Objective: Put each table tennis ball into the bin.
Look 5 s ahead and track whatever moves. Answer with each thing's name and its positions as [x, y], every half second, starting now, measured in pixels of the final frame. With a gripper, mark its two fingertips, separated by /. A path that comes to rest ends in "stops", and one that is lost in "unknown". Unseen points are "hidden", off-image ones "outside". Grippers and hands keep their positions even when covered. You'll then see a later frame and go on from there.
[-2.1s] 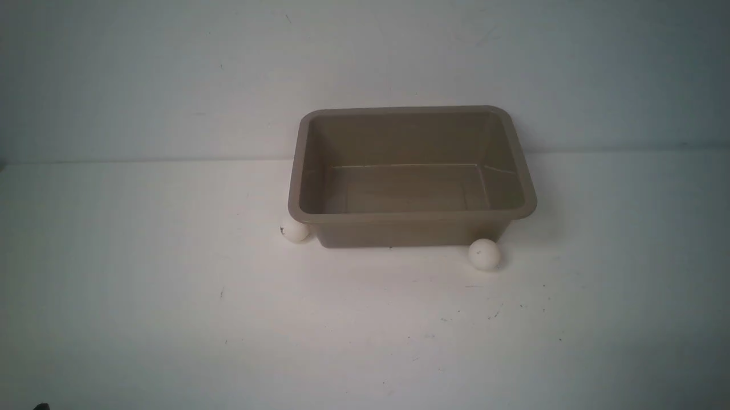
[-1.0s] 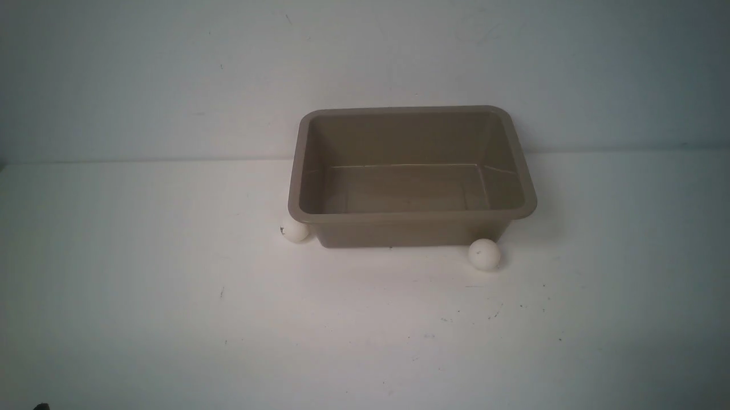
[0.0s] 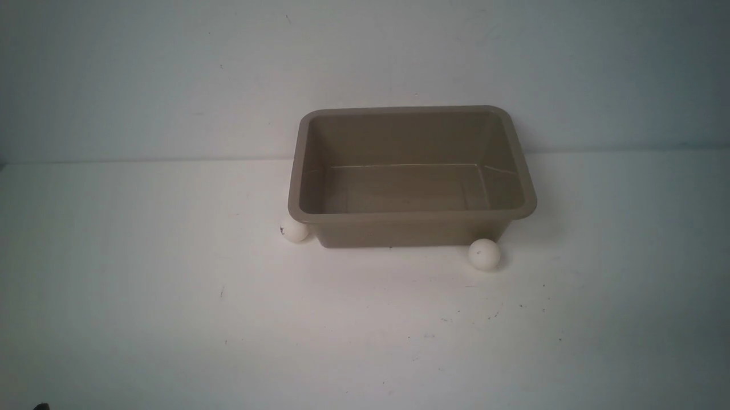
robot's left gripper: outside outside outside outside outside/[51, 376] outside/[46, 360] [26, 353]/[87, 367] outside/[64, 391] [69, 382]/outside [78, 358]/[127, 395] [96, 215]/[149, 236]
robot's right gripper: outside outside outside outside outside outside outside outside [710, 407]/outside [635, 274]/[678, 232] [573, 254]/[614, 222]

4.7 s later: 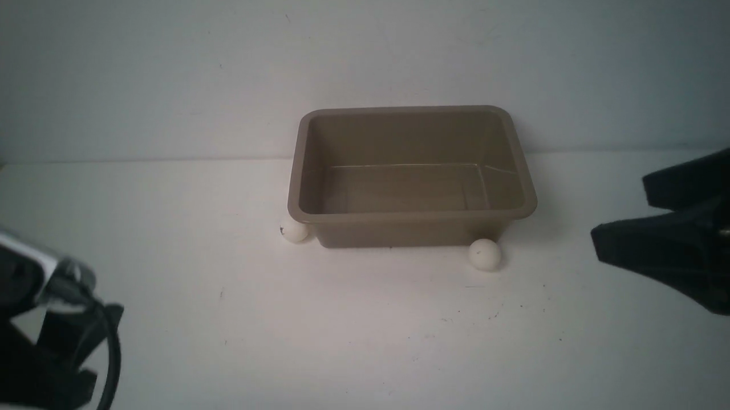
white table tennis ball: [485, 254] [485, 254] [485, 254] [485, 254] [485, 254] [485, 254] [485, 254] hidden hidden [492, 239] [534, 182]
robot's left gripper: [61, 293]/[114, 321] [143, 189]/[193, 210] [148, 166]/[206, 192] [148, 159]/[206, 185] [147, 151]/[206, 177] [147, 151]/[206, 177] [147, 151]/[206, 177] [147, 151]/[206, 177] [147, 151]/[206, 177] [147, 151]/[206, 177] [145, 134]/[205, 159]
robot's right gripper: [599, 238]/[640, 195] [545, 253]/[586, 226] [508, 255]/[549, 238] [482, 249]/[522, 242] [464, 242]/[498, 238] [463, 246]/[496, 242] [461, 255]/[494, 252] [461, 259]/[488, 256] [460, 266]/[482, 263] [482, 260]/[505, 252] [531, 187]/[559, 175]

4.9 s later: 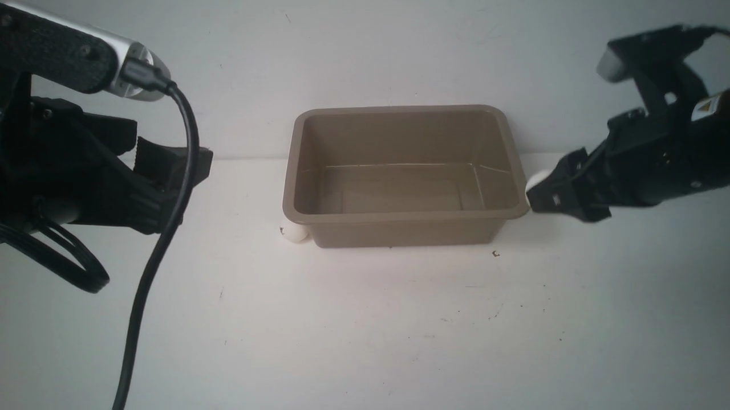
white table tennis ball: [542, 187] [485, 151] [446, 123] [437, 181] [429, 187] [421, 183] [413, 179] [420, 182] [424, 184] stops
robot's left gripper: [146, 136]/[205, 161] [145, 134]/[205, 160] [145, 134]/[205, 160] [148, 151]/[207, 176] [168, 142]/[224, 167] [190, 139]/[243, 162] [224, 182]/[262, 215] [238, 195]/[272, 228] [235, 212]/[269, 241] [204, 150]/[251, 175] [171, 92]/[232, 122]
robot's right gripper: [535, 199]/[563, 187] [457, 134]/[480, 125] [435, 123]/[456, 115] [451, 66]/[492, 45] outside outside [682, 135]/outside [693, 131]/outside [696, 123]/outside [694, 112]/outside [680, 78]/outside

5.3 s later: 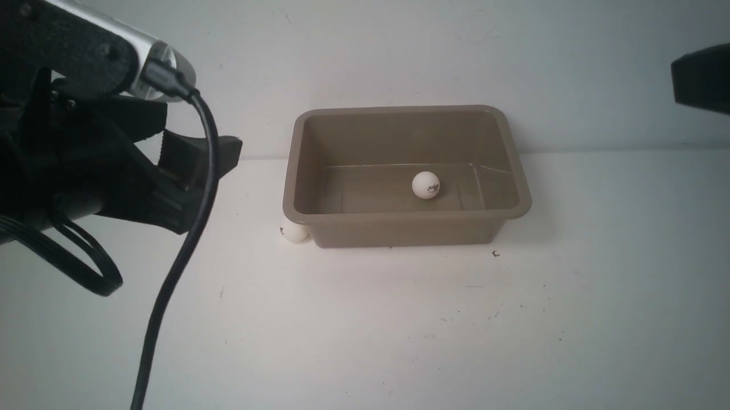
robot's left gripper: [176, 119]/[234, 150] [171, 94]/[232, 125] [188, 81]/[247, 90] [190, 76]/[248, 78] stops
robot's right gripper: [679, 79]/outside [676, 119]/outside [640, 135]/[662, 113] [629, 126]/[640, 111] [620, 90]/[623, 76] [620, 80]/[621, 68] [620, 82]/[621, 69] [620, 84]/[621, 71] stops

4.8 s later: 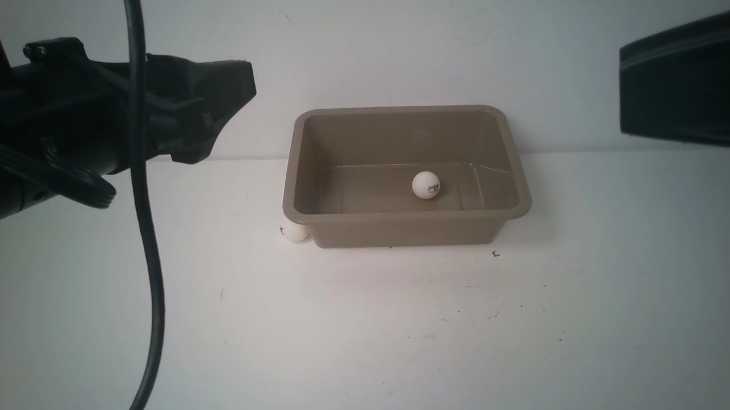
robot's left gripper: [190, 75]/[248, 78] [190, 75]/[248, 78] [190, 75]/[248, 78] [190, 74]/[248, 79] [190, 74]/[248, 79] [180, 55]/[240, 55] [165, 33]/[226, 31] [160, 22]/[226, 34] [162, 23]/[228, 41] [148, 5]/[216, 21] [147, 3]/[216, 22]

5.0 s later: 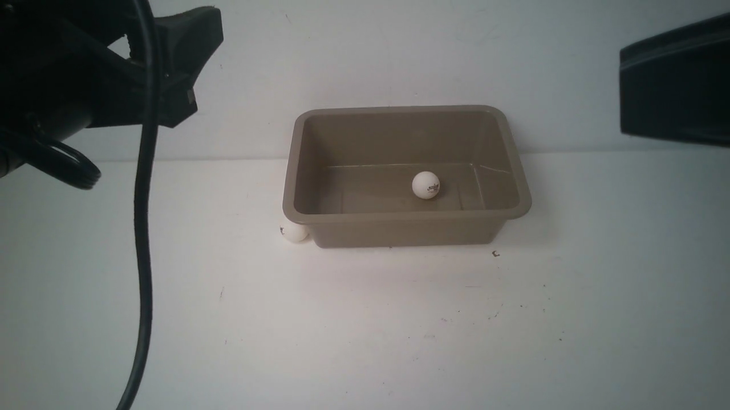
robot's left gripper: [147, 3]/[216, 22] outside/[210, 14] outside outside [164, 44]/[230, 80] [207, 87]/[265, 125] [211, 74]/[270, 112] [208, 68]/[267, 104] [196, 60]/[257, 100] [192, 63]/[253, 106] [191, 62]/[253, 106]
robot's right gripper: [620, 91]/[621, 77] [620, 91]/[621, 77] [620, 91]/[621, 77] [620, 91]/[621, 77] [621, 88]/[621, 75] [661, 105]/[660, 72] [708, 129]/[708, 84] [713, 122]/[710, 76] [713, 60]/[721, 18] [714, 45]/[725, 3] outside

